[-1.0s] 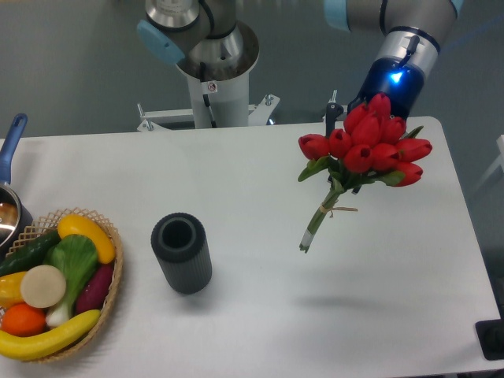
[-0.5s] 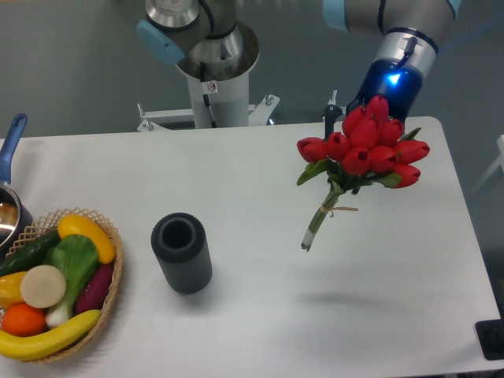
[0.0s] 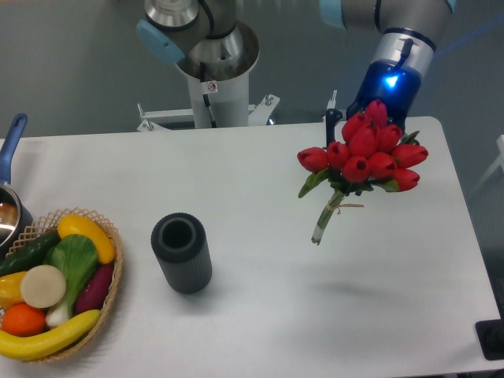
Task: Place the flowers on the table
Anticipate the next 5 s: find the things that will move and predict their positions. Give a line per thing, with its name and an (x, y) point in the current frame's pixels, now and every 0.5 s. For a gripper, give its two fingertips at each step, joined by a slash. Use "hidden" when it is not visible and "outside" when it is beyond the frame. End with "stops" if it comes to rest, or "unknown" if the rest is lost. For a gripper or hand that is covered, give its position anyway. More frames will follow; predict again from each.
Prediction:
red tulip bouquet: (361, 162) (361, 165) (337, 197) (312, 229) (308, 243) (303, 252) (306, 264) stops
gripper: (357, 194)/(332, 184) (368, 192)/(343, 185) (350, 206)/(327, 200) (335, 222)/(316, 215) (327, 236)/(311, 227) (321, 245)/(305, 236) (321, 254)/(297, 239) (342, 260)/(305, 241) (373, 240)/(329, 225) (390, 195)/(347, 178) (406, 155)/(366, 135)

